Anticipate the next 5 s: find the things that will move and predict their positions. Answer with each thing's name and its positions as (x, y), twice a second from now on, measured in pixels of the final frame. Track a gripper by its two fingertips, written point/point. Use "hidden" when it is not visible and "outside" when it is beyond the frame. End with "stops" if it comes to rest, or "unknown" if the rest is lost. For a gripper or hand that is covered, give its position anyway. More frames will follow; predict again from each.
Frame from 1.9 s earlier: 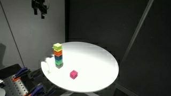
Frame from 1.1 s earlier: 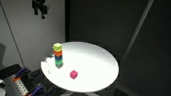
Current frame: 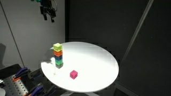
gripper: (53, 22)/(46, 21) (57, 26)/(50, 25) (60, 29)/(54, 27) (61, 32)/(54, 30) (61, 35)/(54, 33) (62, 37)/(54, 35) (61, 39)/(54, 37) (61, 42)/(53, 40) (61, 43)/(54, 41) (61, 44)/(54, 42) (61, 45)/(54, 43)

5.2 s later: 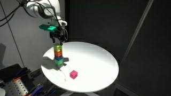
lime green block: (58, 47) (58, 47) (58, 47) (58, 47) (58, 47) (58, 47) (58, 47) (58, 47) (58, 46) (60, 46) (63, 48)
gripper: (61, 45)/(54, 43) (62, 46)/(55, 43) (62, 46)/(55, 44) (62, 46)/(55, 44) (61, 47)/(54, 44) (62, 47)/(55, 45) (61, 49)/(56, 47) (60, 49)/(57, 47) (60, 47)/(57, 46) (63, 48)/(59, 46) (65, 50)/(62, 48)

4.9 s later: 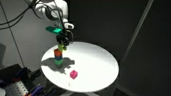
lime green block: (62, 47) (64, 50) (66, 54) (68, 57) (70, 62) (72, 65) (73, 66) (74, 66) stops
gripper: (65, 49)/(61, 47) (67, 52)/(63, 50) (68, 55)/(64, 54) (70, 59)/(66, 57) (73, 64)/(68, 62) (77, 67)/(73, 65) (78, 68)/(74, 66) (77, 68)/(73, 66) stops

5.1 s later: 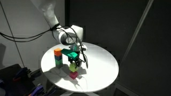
lime green block: (73, 67) (73, 67) (71, 67) (70, 66) (69, 66) (69, 67) stops
gripper: (76, 69)/(72, 67) (75, 68)/(71, 66) (74, 68)/(70, 66) (72, 67)/(69, 65) (71, 67)/(68, 65) (71, 69)/(67, 67) (71, 69)/(67, 67) (70, 68)/(66, 66) (70, 69)/(66, 67) stops

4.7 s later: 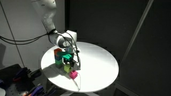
gripper: (70, 69)/(67, 67) (71, 69)/(68, 67) (72, 69)/(68, 67) (72, 69)/(68, 67) (73, 69)/(67, 66) (74, 69)/(67, 66) (74, 70)/(67, 66) (74, 69)/(68, 65) (74, 67)/(68, 64) (74, 65)/(67, 62) (74, 62)/(68, 59)

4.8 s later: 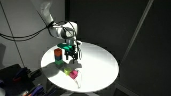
gripper: (74, 63)/(68, 60) (74, 60)/(67, 57) (72, 55)/(66, 52) (69, 51)/(62, 48) (66, 50)/(59, 47) (65, 51)/(58, 48) (65, 51)/(58, 48) (64, 51)/(57, 48) (63, 51)/(56, 48) (62, 50)/(55, 47) (61, 50)/(54, 47)

